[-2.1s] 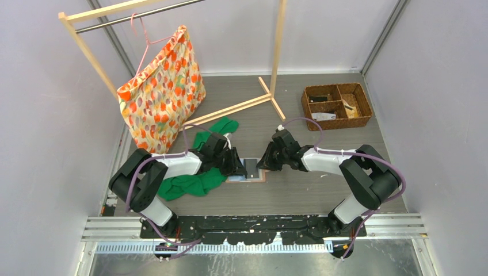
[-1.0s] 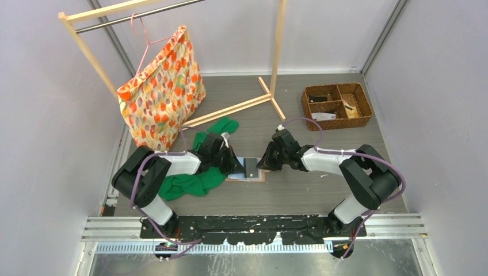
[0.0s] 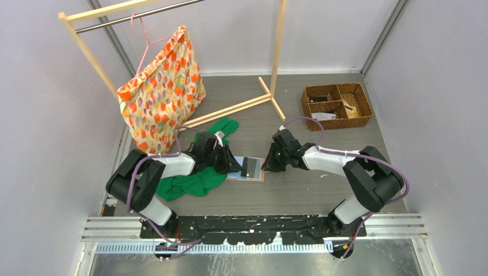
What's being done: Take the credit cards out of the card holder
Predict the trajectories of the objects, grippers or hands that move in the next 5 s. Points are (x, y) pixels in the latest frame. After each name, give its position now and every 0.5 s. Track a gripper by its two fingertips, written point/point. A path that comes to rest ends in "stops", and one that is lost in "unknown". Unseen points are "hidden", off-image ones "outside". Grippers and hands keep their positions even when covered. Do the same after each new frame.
black credit card: (249, 168) (249, 168) (249, 168) (249, 167) (249, 167) (243, 166) (236, 165) (237, 158) (241, 151) (245, 146) (250, 143)
robot's left gripper: (238, 169)/(241, 168) (240, 169)/(243, 167) (240, 169)/(243, 167) (241, 169)/(244, 168) (243, 169)/(243, 169) (237, 168)/(237, 168) (231, 168)/(231, 168) (231, 159)/(231, 159) (236, 154)/(236, 154) (239, 148)/(239, 148) (233, 149)/(241, 143)
robot's right gripper: (263, 168)/(265, 168) (264, 167)/(266, 168) (260, 166)/(262, 167) (258, 168)/(260, 168) (258, 168)/(260, 168) (258, 168)/(260, 168) (258, 167)/(260, 168) (253, 152)/(265, 156) (247, 145)/(252, 151) (246, 147)/(247, 149) (252, 145)/(252, 145)

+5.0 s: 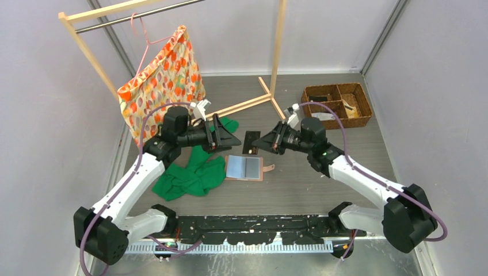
black credit card: (251, 143) (302, 99) (321, 89) (326, 93) (319, 99) (317, 105) (315, 112) stops
robot's left gripper: (232, 147)/(240, 142) (214, 123)/(229, 120) (197, 125)/(215, 122) (196, 123)/(214, 120) (197, 115)/(215, 113) (195, 113)/(213, 111) (193, 113)/(211, 110) (193, 113)/(211, 110) (191, 115)/(209, 112) (198, 122)/(216, 118) (206, 164)/(223, 162)
robot's right gripper: (254, 143)/(254, 143) (304, 101)/(304, 101) (328, 89)/(328, 89) (333, 92)/(333, 92) (326, 107)/(326, 107) (329, 126)/(329, 126) (329, 111)/(329, 111) (320, 102)/(320, 102) (317, 104)/(320, 109) (322, 101)/(327, 108) (285, 140)/(295, 145)

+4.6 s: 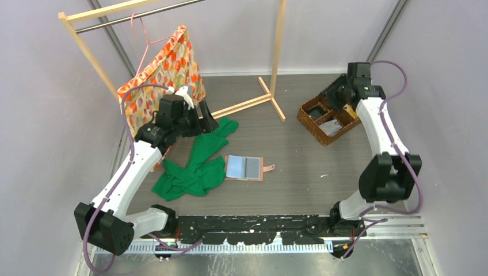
robot's left gripper: (200, 128)/(217, 124) (207, 164)/(226, 163) (231, 169)/(244, 168) (232, 171)/(244, 169) (228, 170)/(240, 167) (237, 168)/(247, 165) (248, 173)/(259, 171) (242, 176)/(253, 174) (243, 176)/(255, 174) (235, 177)/(247, 176) (228, 166)/(240, 164)
robot's right gripper: (319, 96)/(325, 104) (284, 156)/(294, 160) (262, 164)/(270, 167) (257, 166)/(261, 168) (256, 165)/(259, 167) (261, 160)/(264, 162) (267, 162)/(271, 164) (261, 166)/(265, 168) (253, 168)/(257, 170) (246, 166)/(250, 169) (239, 165)/(246, 168)

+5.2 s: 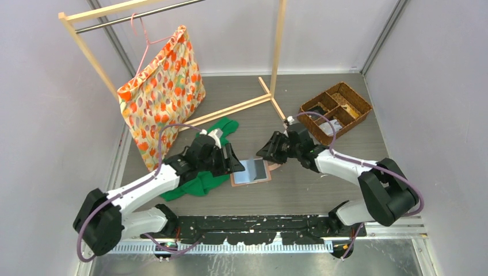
robot's left gripper: (233, 171)/(244, 168) (243, 166)/(253, 162) (241, 168)/(251, 165) (240, 173)/(251, 169) (237, 177)/(248, 172) (236, 178)/(246, 174) (235, 178)/(246, 174) (235, 178)/(246, 174) (228, 172)/(238, 168) (223, 172)/(233, 167) (228, 172)/(237, 167)
robot's right gripper: (257, 155)/(262, 158) (258, 164)/(263, 168) (254, 169)/(259, 172) (255, 167)/(261, 169) (259, 163)/(264, 166) (260, 165)/(266, 168) (255, 167)/(261, 169) (247, 170)/(253, 173) (241, 168)/(247, 170) (236, 170)/(241, 172) (232, 168)/(238, 170)

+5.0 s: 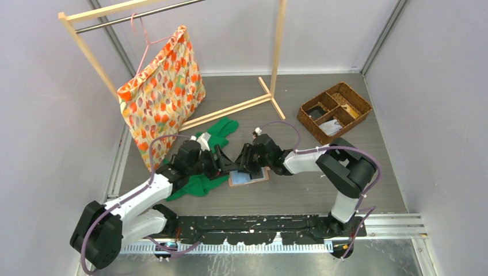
robot's left gripper: (229, 172)/(238, 167) (232, 174)/(240, 169) (235, 172)/(242, 167) (240, 168)/(247, 162) (248, 171)/(255, 166) (247, 172)/(253, 168) (248, 172)/(253, 169) stops
robot's right gripper: (232, 168)/(238, 170) (236, 169)/(237, 169) (239, 170)/(239, 170) (251, 166)/(251, 167) (267, 162)/(270, 163) (261, 165)/(264, 167) (261, 166)/(263, 167) (259, 166)/(261, 167) stops

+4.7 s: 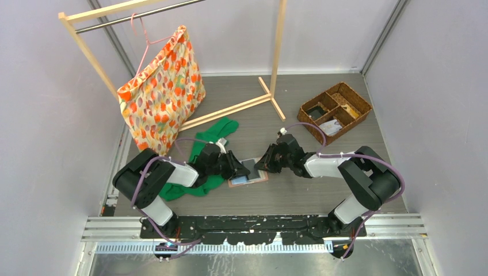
black credit card: (252, 169) (250, 169) (248, 170) (243, 172) (239, 173) (242, 172) (246, 170) (267, 152) (305, 119) (321, 105) (318, 109)
robot's left gripper: (247, 173)/(249, 171) (246, 174)/(248, 173) (245, 175)/(245, 175) (241, 176)/(241, 176) (233, 178)/(233, 178) (239, 178)/(240, 178) (243, 175)/(243, 175) (240, 170)/(246, 168) (226, 165)/(236, 164) stops
robot's right gripper: (255, 166)/(257, 167) (255, 166)/(257, 167) (254, 166)/(256, 167) (254, 166)/(255, 167) (258, 167)/(263, 170) (249, 163)/(257, 167) (249, 164)/(250, 166) (254, 159)/(254, 159) (315, 103)/(315, 103) (328, 99)/(328, 99) (326, 108)/(326, 108)

